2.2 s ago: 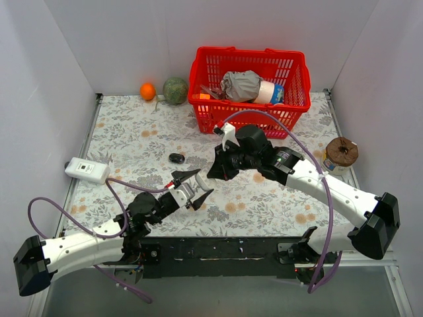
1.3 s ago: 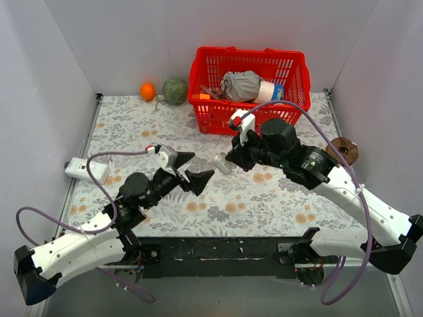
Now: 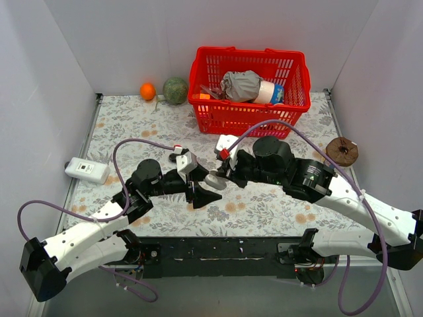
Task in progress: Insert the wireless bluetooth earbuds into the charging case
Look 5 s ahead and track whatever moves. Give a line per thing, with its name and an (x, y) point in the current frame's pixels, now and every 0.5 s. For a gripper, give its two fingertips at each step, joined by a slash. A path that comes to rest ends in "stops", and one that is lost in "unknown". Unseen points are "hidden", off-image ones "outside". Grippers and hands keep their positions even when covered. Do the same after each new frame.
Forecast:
white charging case: (215, 180) (214, 183) (213, 185) (207, 185) (196, 184) (186, 186) (180, 187) (176, 186) stops
robot's left gripper: (218, 178)/(222, 196) (219, 184)/(221, 193) (219, 185)/(220, 193) (215, 184)/(217, 191) (199, 185)/(202, 191) (190, 187)/(193, 193) (184, 187)/(188, 193) (180, 186)/(184, 192) stops
robot's right gripper: (217, 171)/(217, 171) (215, 174)/(215, 174) (214, 175)/(214, 175) (211, 179)/(217, 167) (225, 159)/(234, 149) (210, 190)/(217, 184) (197, 189)/(205, 188) (191, 184)/(198, 185) (192, 185)/(199, 186) stops

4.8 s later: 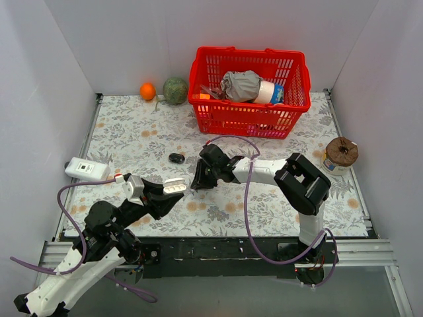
white charging case: (174, 186) (174, 186) (174, 186) (174, 186) (182, 187) (199, 192) (209, 198) (208, 200) (206, 201) stops
white earbud: (194, 192) (194, 192) (194, 192) (197, 192) (212, 183) (227, 186) (232, 187) hidden hidden hidden hidden
robot's left gripper: (180, 186)/(184, 192) (180, 186)/(184, 192) (180, 186)/(184, 192) (180, 186)/(184, 192) (185, 185)/(188, 191) (207, 194)/(209, 201) (212, 200)/(212, 208) stops
robot's right gripper: (192, 186)/(197, 187) (196, 189)/(200, 189) (197, 189)/(198, 189) (200, 189)/(200, 189) (212, 172)/(212, 172) (235, 188)/(235, 188) (227, 193)/(227, 193) (217, 207)/(217, 207) (210, 199)/(210, 199) (208, 199)/(208, 199) (207, 197)/(207, 197)

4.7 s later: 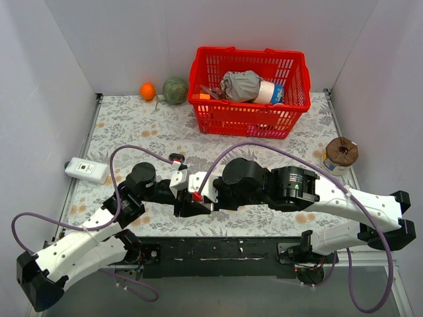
white charging case: (204, 201) (202, 199) (201, 196) (200, 195) (200, 194) hidden hidden hidden hidden hidden (205, 191)
robot's left gripper: (212, 204)/(211, 212) (210, 201)/(210, 209) (209, 199)/(210, 206) (210, 197)/(210, 205) (209, 195)/(210, 203) stops
robot's right gripper: (208, 198)/(208, 198) (206, 196)/(206, 196) (205, 193)/(205, 193) (205, 191)/(205, 191) (205, 189)/(205, 189) (204, 190)/(204, 188) (202, 190)/(203, 188) (201, 190)/(202, 187) (201, 191)/(201, 189) (199, 197)/(203, 184) (212, 170)/(216, 162)

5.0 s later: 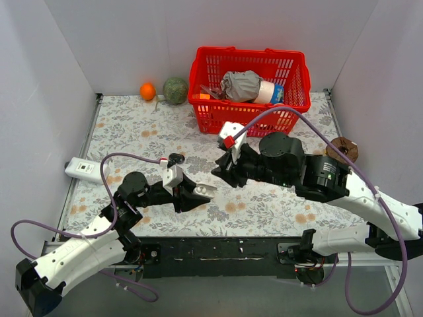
white charging case: (205, 191) (199, 185) (197, 182) (196, 180) (195, 178) (196, 177) (196, 177) (197, 176) (199, 173) (196, 167) (193, 164)
white earbud: (202, 190) (198, 186) (195, 183) (193, 181) (192, 179) (193, 179) (194, 178) (195, 177) (198, 174) (196, 167) (193, 165)
robot's left gripper: (209, 192)/(210, 199) (206, 186)/(208, 193) (205, 184)/(207, 192) (204, 181)/(206, 189) (203, 180)/(206, 188) (202, 179)/(205, 186) (202, 180)/(205, 187) (204, 178)/(207, 185) (206, 176)/(209, 182) (202, 169)/(206, 174) (196, 165)/(201, 170)
robot's right gripper: (211, 171)/(215, 163) (203, 193)/(207, 184) (199, 185)/(203, 178) (197, 182)/(202, 176) (195, 181)/(200, 177) (194, 179)/(199, 176) (196, 177)/(198, 176) (199, 175)/(200, 174) (203, 170)/(204, 170) (207, 166)/(207, 166) (222, 168)/(223, 168)

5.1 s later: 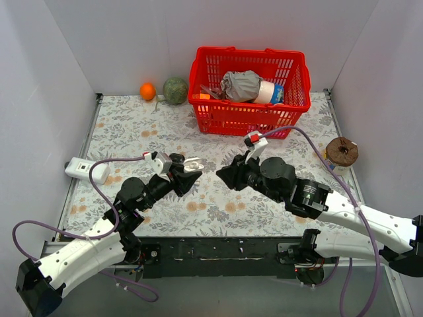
white charging case: (193, 164) (197, 176) (198, 181) (198, 181) (198, 181) (198, 181) (199, 181) (200, 180) (206, 190) (209, 196) (208, 195)
white earbud: (193, 166) (196, 177) (197, 182) (197, 182) (197, 182) (197, 182) (198, 182) (199, 178) (206, 180) (205, 192) (204, 196)
robot's left gripper: (197, 167)/(202, 172) (202, 176)/(206, 183) (204, 181)/(207, 188) (204, 181)/(207, 188) (204, 181)/(207, 188) (204, 182)/(207, 188) (204, 182)/(207, 189) (204, 181)/(207, 188) (209, 190)/(211, 198) (216, 197)/(215, 205) (216, 197)/(215, 205)
robot's right gripper: (217, 171)/(222, 169) (200, 169)/(209, 161) (203, 180)/(210, 172) (201, 182)/(208, 176) (201, 181)/(207, 175) (201, 180)/(207, 175) (201, 178)/(202, 177) (204, 176)/(204, 176) (208, 171)/(208, 171) (208, 199)/(208, 199) (209, 196)/(209, 196)

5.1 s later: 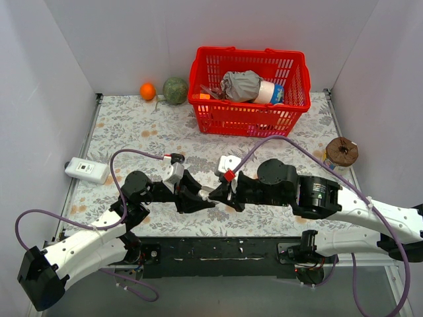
white charging case: (208, 195) (209, 195) (209, 195) (209, 193) (206, 190) (192, 191) (184, 191) stops
white earbud: (204, 196) (205, 194) (205, 194) (205, 193) (202, 192) (188, 192) (180, 193) stops
white earbud: hidden hidden hidden hidden hidden hidden (198, 186) (198, 186) hidden (204, 183) (206, 176)
robot's left gripper: (216, 197)/(215, 204) (216, 197)/(216, 205) (216, 197)/(216, 204) (216, 197)/(216, 204) (214, 194)/(214, 201) (197, 191)/(199, 198) (189, 191)/(191, 198) stops
robot's right gripper: (209, 195)/(209, 195) (209, 190)/(209, 190) (208, 191)/(208, 191) (207, 193)/(207, 192) (216, 186)/(224, 170) (222, 172)/(227, 169) (198, 179)/(200, 178) (193, 187)/(193, 187) (198, 186)/(198, 186) (203, 180)/(203, 180) (206, 172)/(206, 172)

